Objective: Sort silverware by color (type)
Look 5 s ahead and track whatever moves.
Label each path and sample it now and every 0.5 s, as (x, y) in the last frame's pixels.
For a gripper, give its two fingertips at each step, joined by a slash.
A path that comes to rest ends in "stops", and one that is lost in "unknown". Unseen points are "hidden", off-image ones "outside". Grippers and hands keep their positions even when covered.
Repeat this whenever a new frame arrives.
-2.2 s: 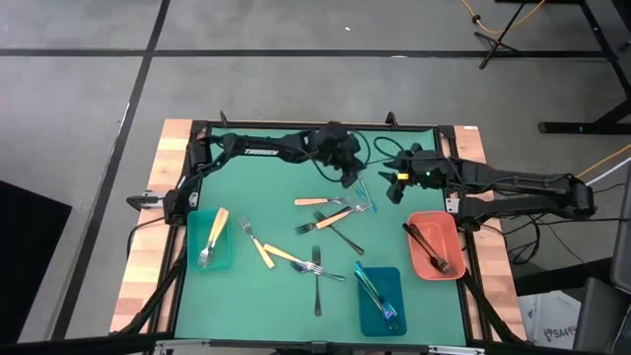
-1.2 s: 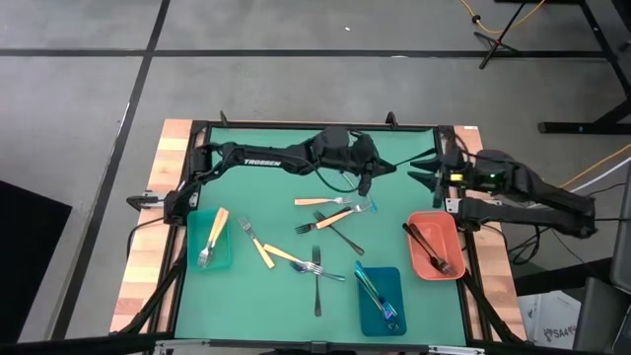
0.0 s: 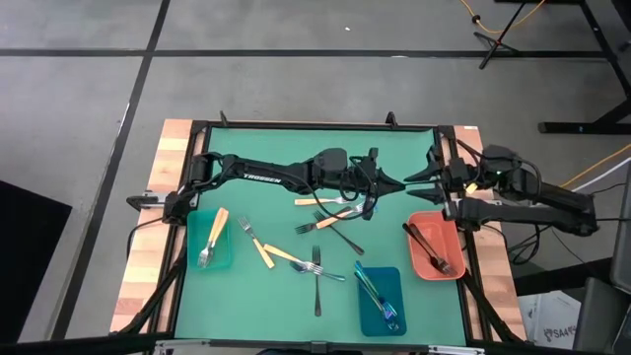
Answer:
dark metal fork: (416, 182) (415, 182) (414, 182) (413, 181) (413, 181) (412, 181) (411, 181) (413, 187) (415, 195) (420, 212) (429, 242)
robot's left gripper: (404, 187)/(404, 187) (404, 187)/(404, 187) (404, 185)/(404, 185) (404, 178)/(404, 179) (401, 177)/(402, 182) (397, 178)/(398, 183) (391, 181)/(392, 186) (363, 195)/(364, 199) (349, 199)/(350, 204) (324, 189)/(324, 195) (295, 194)/(296, 199)
robot's right gripper: (406, 192)/(403, 181) (401, 191)/(398, 181) (400, 187)/(399, 184) (397, 178)/(397, 178) (394, 177)/(394, 177) (394, 174)/(394, 174) (394, 176)/(394, 176) (401, 185)/(401, 185) (407, 203)/(407, 203) (409, 227)/(409, 227) (431, 243)/(431, 243)

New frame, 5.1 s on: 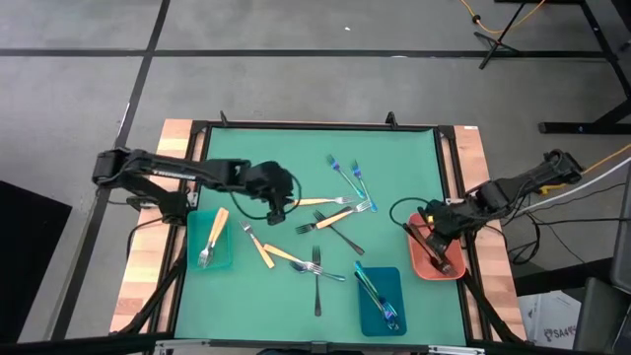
robot's right gripper: (432, 243)/(432, 243) (430, 244)/(430, 244) (432, 246)/(432, 246) (432, 246)/(432, 246) (432, 246)/(433, 245) (430, 248)/(435, 244) (434, 251)/(439, 246) (427, 239)/(431, 234) (395, 220)/(398, 214) (376, 224)/(377, 216) (366, 205)/(368, 197)

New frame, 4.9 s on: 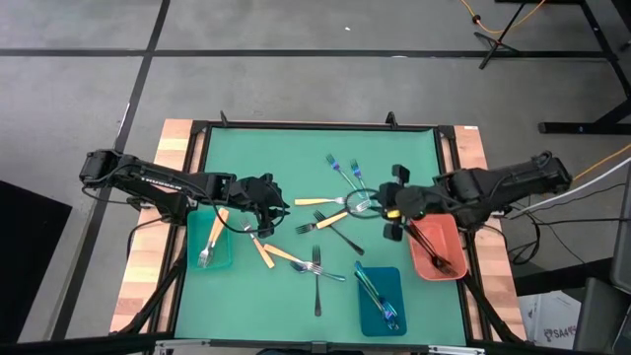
robot's right gripper: (369, 207)/(370, 200) (351, 204)/(352, 196) (349, 209)/(348, 203) (352, 214)/(351, 208) (350, 216)/(348, 210) (351, 217)/(349, 211) (350, 216)/(349, 211) (349, 213)/(349, 213) (350, 213)/(350, 213) (350, 211)/(350, 211) (350, 202)/(350, 202)

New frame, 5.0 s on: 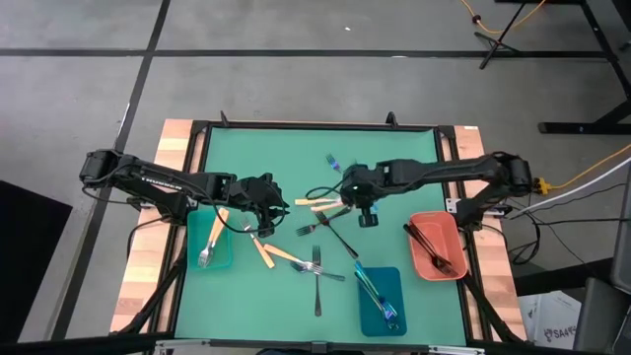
wooden-handled fork: (341, 204) (329, 180) (317, 156) (314, 151) (314, 151) (314, 151) (314, 152) (311, 156) stops
robot's left gripper: (289, 207)/(289, 212) (293, 206)/(294, 211) (304, 194)/(305, 199) (303, 178)/(304, 183) (302, 162)/(304, 167) (301, 159)/(305, 168) (303, 151)/(308, 161) (305, 152)/(309, 163) (307, 152)/(310, 164) (307, 152)/(309, 161) (308, 156)/(309, 158)
robot's right gripper: (350, 202)/(350, 202) (337, 166)/(337, 166) (326, 155)/(326, 155) (325, 154)/(325, 154) (325, 154)/(325, 154) (325, 154)/(325, 154) (324, 156)/(324, 156) stops

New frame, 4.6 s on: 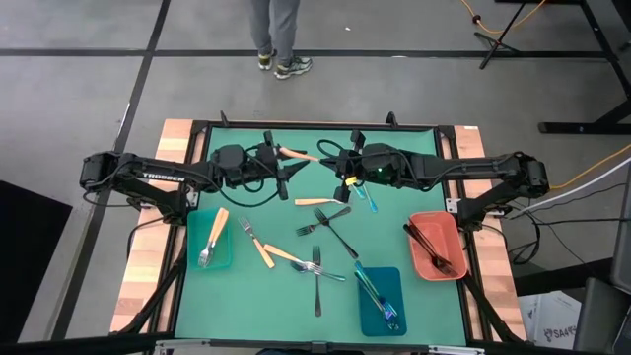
wooden-handled fork: (312, 158) (314, 159) (314, 159) (309, 164) (267, 182) (221, 214) (215, 229) (212, 238) stops
robot's left gripper: (307, 153)/(309, 160) (308, 156)/(309, 158) (308, 155)/(308, 158) (303, 161)/(304, 163) (268, 184)/(269, 186) (223, 216)/(225, 217) (207, 228)/(209, 230) (206, 234)/(208, 236) (207, 232)/(211, 234) (207, 230)/(211, 233) (205, 237)/(209, 239)
robot's right gripper: (322, 161)/(322, 161) (322, 161)/(322, 161) (322, 162)/(323, 160) (328, 170)/(330, 165) (339, 177)/(340, 172) stops

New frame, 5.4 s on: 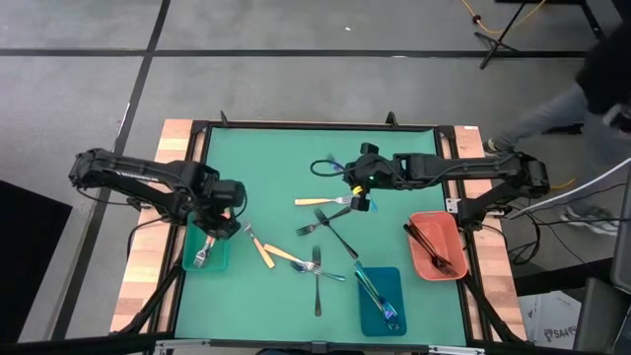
iridescent blue fork: (364, 185) (364, 185) (364, 185) (364, 185) (364, 185) (363, 185) (363, 185) (363, 185) (363, 183) (358, 184) (346, 184)
robot's left gripper: (214, 237)/(218, 240) (267, 201)/(269, 204) (286, 200)/(287, 204) (290, 203)/(292, 208) stops
robot's right gripper: (345, 179)/(346, 174) (365, 169)/(366, 164) (378, 149)/(381, 145) (368, 163)/(371, 160) (364, 173)/(367, 171) (361, 182)/(363, 180) (359, 184)/(361, 182) (360, 184)/(362, 182) (361, 183)/(361, 183) (357, 180)/(357, 180) (344, 171)/(344, 171)

